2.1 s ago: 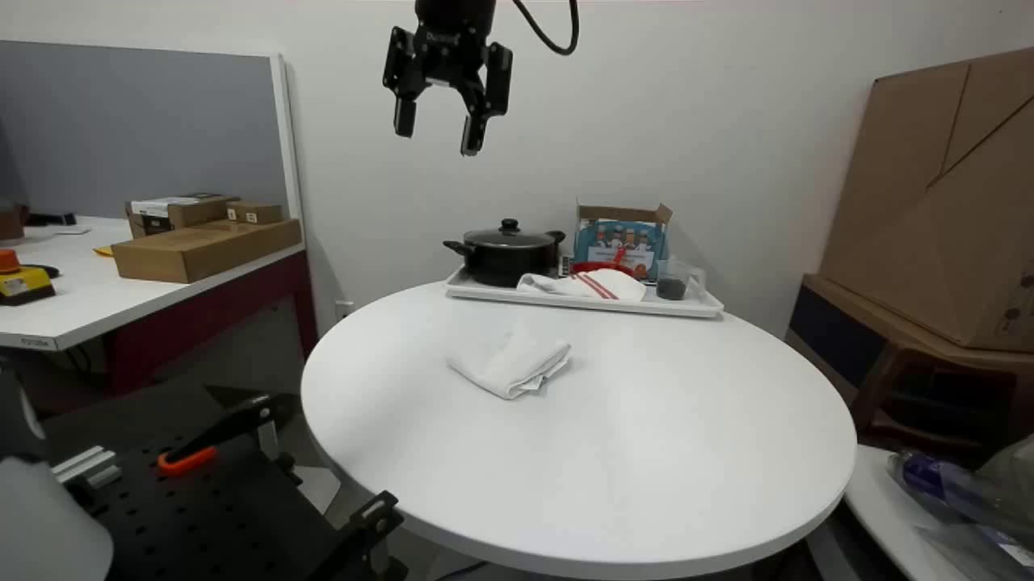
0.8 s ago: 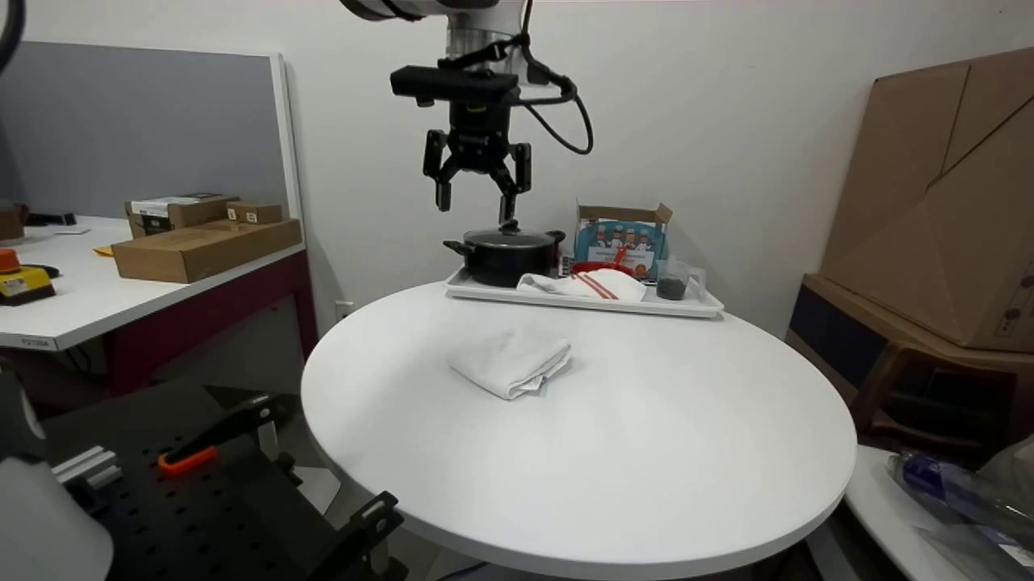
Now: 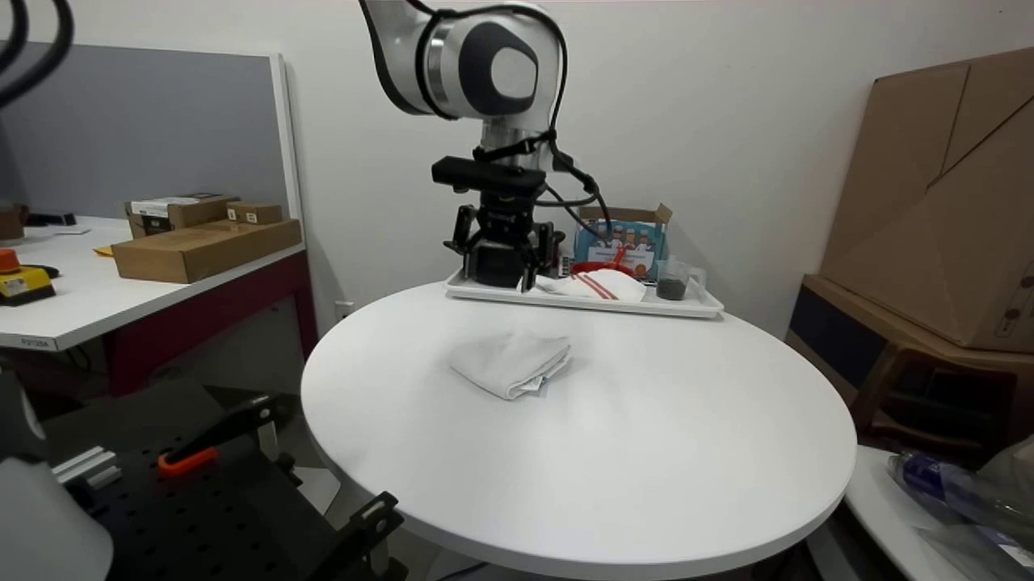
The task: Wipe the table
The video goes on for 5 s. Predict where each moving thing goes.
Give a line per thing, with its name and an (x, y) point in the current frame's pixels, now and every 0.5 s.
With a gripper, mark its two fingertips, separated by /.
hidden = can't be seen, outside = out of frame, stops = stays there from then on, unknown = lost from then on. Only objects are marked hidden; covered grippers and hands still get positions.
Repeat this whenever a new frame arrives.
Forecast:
white cloth: (511, 361) (511, 361) (511, 361) (510, 361) (509, 361) (428, 363) (366, 373) (417, 395) (485, 420) (553, 442) (635, 442)
gripper: (525, 291)/(473, 278) (532, 323)/(483, 311) (537, 337)/(492, 328) (531, 355)/(501, 349) (516, 359)/(512, 358) (437, 358)/(435, 357) (368, 368)/(365, 368) (434, 393)/(432, 392) (474, 412)/(472, 411) (565, 422)/(562, 421) (671, 420)/(668, 419)

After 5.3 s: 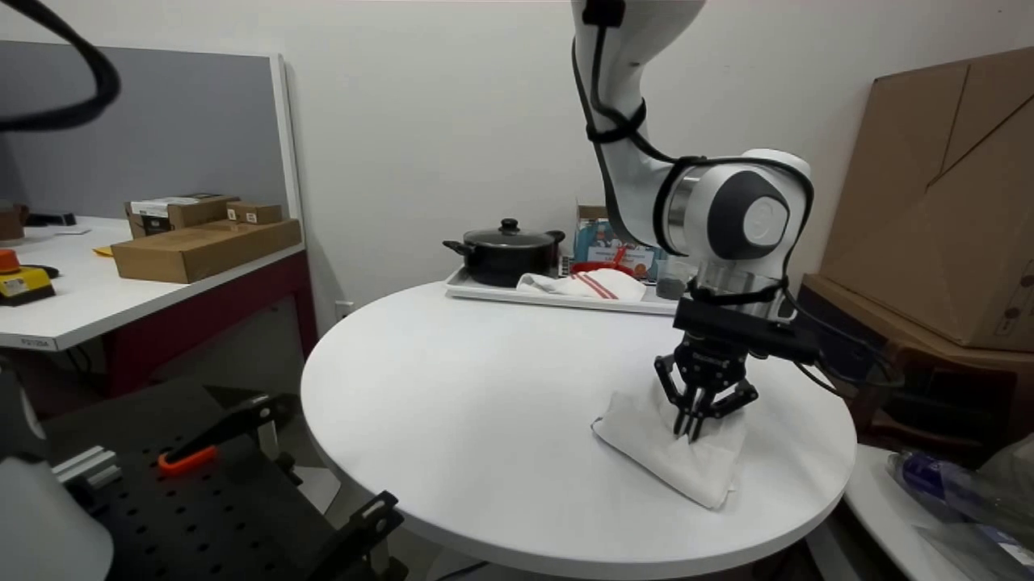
white cloth: (679, 442) (658, 429) (570, 379) (540, 361) (514, 345) (508, 341) (457, 329) (403, 337) (415, 358) (530, 378) (613, 404)
gripper: (685, 441)/(682, 440) (670, 430)/(667, 429) (582, 381)/(580, 380) (529, 350)/(527, 349) (525, 347)/(523, 346) (522, 346)/(520, 346) (469, 331)/(467, 331) (416, 336)/(414, 336) (428, 354)/(426, 355) (534, 370)/(532, 371) (627, 384)/(625, 385)

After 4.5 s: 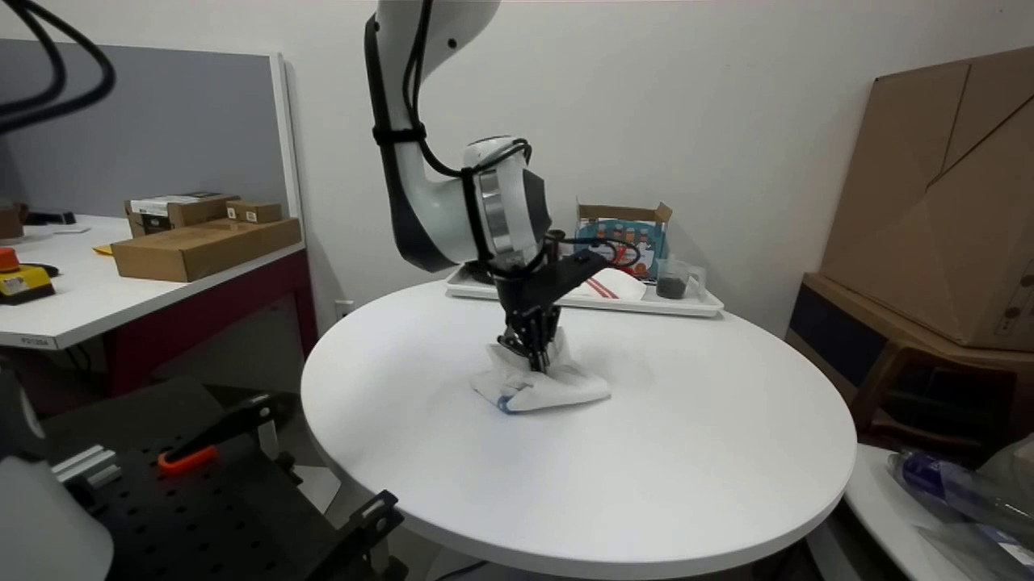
white cloth: (538, 379) (619, 405) (633, 418) (541, 400) (439, 370) (364, 364) (422, 391) (566, 433) (569, 444) (554, 449) (433, 400)
gripper: (541, 371)/(539, 372) (633, 386)/(631, 387) (655, 418)/(653, 419) (547, 392)/(544, 393) (447, 361)/(445, 362) (375, 355)/(373, 356) (433, 382)/(430, 383) (573, 422)/(570, 423) (640, 450)/(637, 451) (564, 438)/(561, 439) (446, 381)/(444, 382)

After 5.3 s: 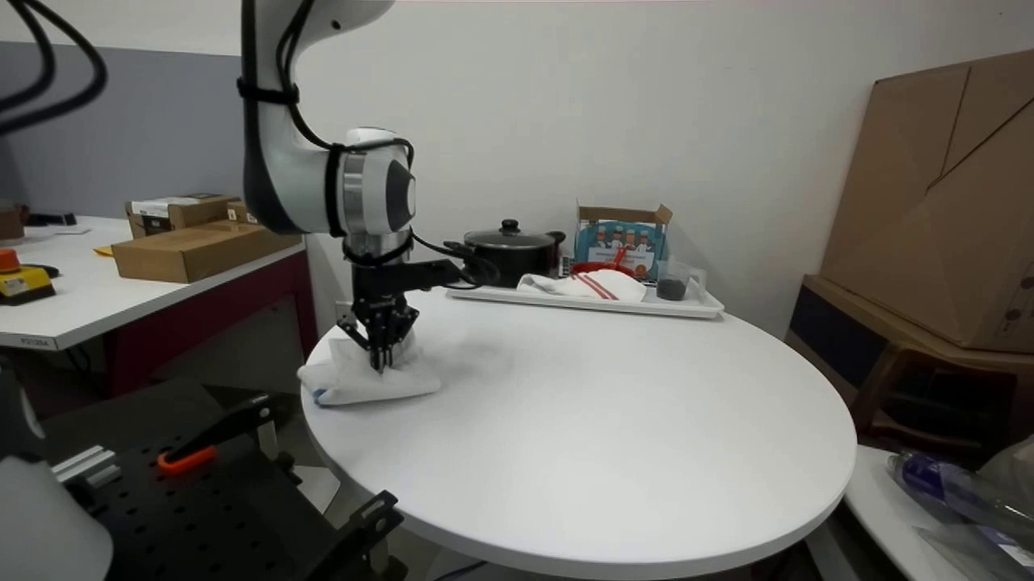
white cloth: (368, 374) (355, 380) (433, 437) (526, 464) (624, 468) (722, 473) (696, 421) (592, 362) (529, 342) stops
gripper: (386, 368)/(383, 369) (369, 375)/(366, 376) (439, 425)/(437, 425) (541, 471)/(538, 472) (653, 479)/(649, 479) (726, 466)/(723, 466) (708, 413)/(705, 414) (593, 351)/(591, 352) (539, 340)/(527, 342) (595, 333)/(553, 328) (585, 251)/(529, 245)

